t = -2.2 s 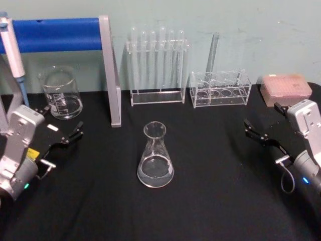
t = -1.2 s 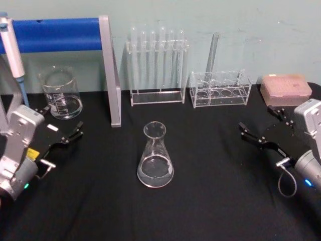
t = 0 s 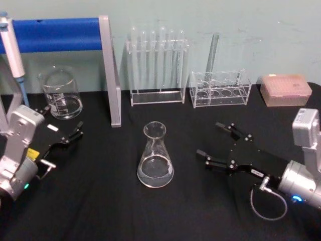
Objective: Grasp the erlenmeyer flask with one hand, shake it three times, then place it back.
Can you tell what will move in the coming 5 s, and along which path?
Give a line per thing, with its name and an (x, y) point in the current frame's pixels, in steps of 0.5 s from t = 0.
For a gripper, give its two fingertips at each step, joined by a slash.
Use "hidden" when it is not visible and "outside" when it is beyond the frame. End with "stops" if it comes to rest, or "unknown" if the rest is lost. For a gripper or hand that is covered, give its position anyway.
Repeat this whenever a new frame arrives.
robot's right gripper: (201, 152)/(220, 127) (181, 157)/(197, 131) (164, 155)/(179, 129) (155, 150)/(170, 125) (150, 149)/(164, 125) (147, 149)/(161, 124) (146, 148)/(161, 124) (146, 148)/(161, 124) (146, 148)/(161, 124) (146, 148)/(161, 124) (148, 143)/(158, 128)

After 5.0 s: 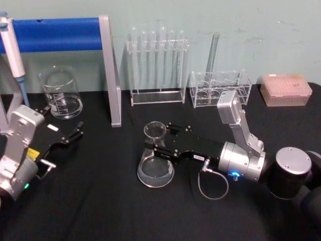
glass erlenmeyer flask: (155, 157) (156, 156) (155, 151) (161, 131) (188, 105) (211, 97) (190, 100) (138, 117) (146, 113) (208, 101) (221, 98)
robot's right gripper: (148, 143)/(158, 128) (150, 141)/(157, 130) (148, 141)/(154, 130) (152, 114)/(161, 104) (187, 82)/(199, 74) (217, 76)/(231, 71) (190, 80)/(202, 73) (127, 102)/(137, 90) (134, 96)/(145, 86) (211, 79)/(225, 72) (230, 78)/(245, 73)

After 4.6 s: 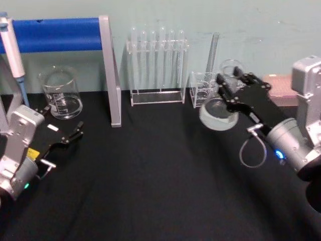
glass erlenmeyer flask: (222, 98) (221, 98) (213, 98) (204, 97) (198, 97) (204, 98) (179, 106) (157, 110) (157, 109) (171, 108) (185, 107)
robot's right gripper: (224, 78)/(238, 72) (222, 78)/(236, 73) (155, 92)/(167, 83) (144, 93)/(155, 83) (212, 77)/(226, 71) (244, 76)/(259, 72) (174, 86)/(187, 78) (134, 99)/(145, 89) (170, 84)/(182, 76) (233, 79)/(248, 74) (215, 82)/(229, 76)

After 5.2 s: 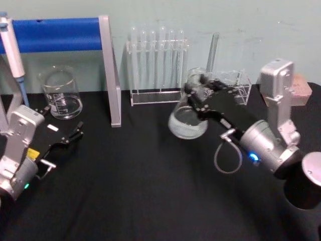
glass erlenmeyer flask: (191, 106) (158, 115) (157, 120) (159, 131) (160, 142) (160, 148) (160, 151) stops
robot's right gripper: (192, 87)/(206, 80) (153, 96)/(164, 87) (152, 102)/(163, 92) (155, 114)/(164, 103) (155, 126)/(164, 116) (154, 133)/(162, 123) (154, 136)/(162, 126) stops

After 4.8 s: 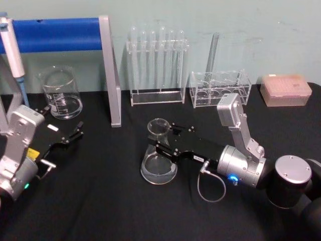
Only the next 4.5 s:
robot's right gripper: (152, 138)/(160, 128) (150, 141)/(163, 126) (148, 145)/(166, 123) (148, 145)/(166, 122) (159, 153)/(176, 130) (199, 140)/(222, 121) (220, 123)/(248, 113) (214, 127)/(241, 116) stops

